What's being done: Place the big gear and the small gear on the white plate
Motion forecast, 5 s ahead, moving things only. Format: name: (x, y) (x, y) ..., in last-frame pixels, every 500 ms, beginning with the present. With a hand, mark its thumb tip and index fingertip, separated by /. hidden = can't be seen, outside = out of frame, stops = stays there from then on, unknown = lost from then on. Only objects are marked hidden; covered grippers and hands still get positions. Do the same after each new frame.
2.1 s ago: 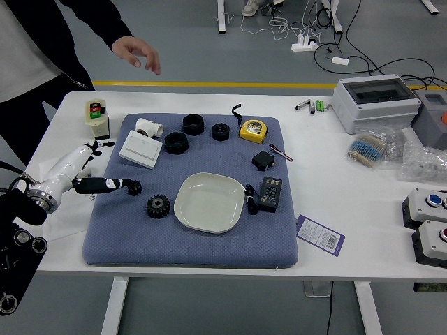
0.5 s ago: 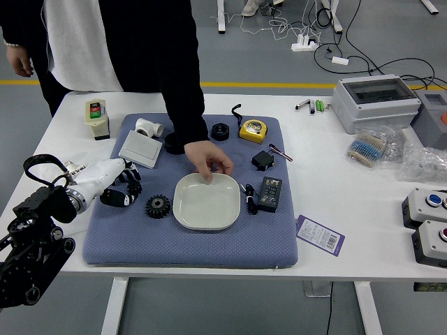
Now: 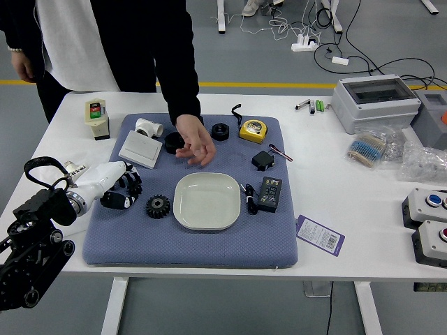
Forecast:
small black gear: (135, 188) (138, 184) (166, 171) (199, 191) (190, 203) stops
big black gear: (158, 207) (158, 207) (158, 207) (158, 207) (158, 207) (158, 207) (158, 207) (158, 206) (158, 204) (163, 181) (193, 173)
white and black robot hand: (133, 199)/(140, 181) (135, 195)/(142, 177) (164, 182)/(171, 163) (199, 201)/(208, 178) (208, 206)/(211, 158) (174, 211)/(182, 163) (156, 226)/(171, 185) (157, 222)/(167, 192) (155, 215)/(165, 192) (159, 194)/(168, 167) (190, 187)/(198, 158)
human hand on the right: (177, 155)/(190, 163) (160, 54)/(164, 59) (67, 80)/(72, 75) outside (6, 48)/(14, 55) outside (1, 37)/(8, 40) outside outside outside (150, 17)/(154, 15)
human hand on the left: (31, 77)/(29, 82) (3, 85)/(1, 93) outside outside outside outside outside outside (15, 36)/(21, 44) outside (37, 63)/(32, 66)

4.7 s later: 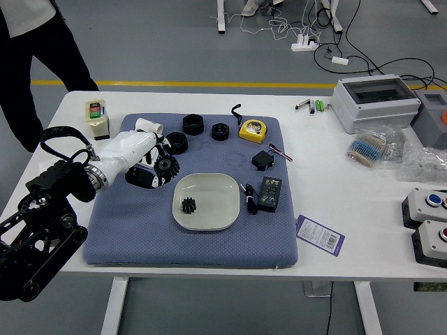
big black gear: (166, 167) (211, 177) (219, 191) (220, 200) (221, 206) stops
white and black robot hand: (163, 181)/(170, 151) (208, 191)/(217, 162) (217, 204)/(226, 177) (216, 191)/(216, 155) (192, 162)/(181, 127) (133, 130)/(119, 111) (87, 136)/(73, 126) (74, 149)/(80, 139) (81, 142)/(95, 140) (86, 139)/(105, 142) (89, 140)/(109, 145)
human hand on the right: outside (150, 17)/(154, 15) (128, 20)/(131, 15) (154, 49)/(158, 46) (141, 70)/(149, 68) (97, 76)/(110, 74) outside outside outside outside outside
human hand on the left: outside (37, 63)/(32, 66) (48, 96)/(44, 102) (38, 94)/(36, 98) (22, 79)/(21, 83) (9, 59)/(6, 64) outside outside outside outside outside

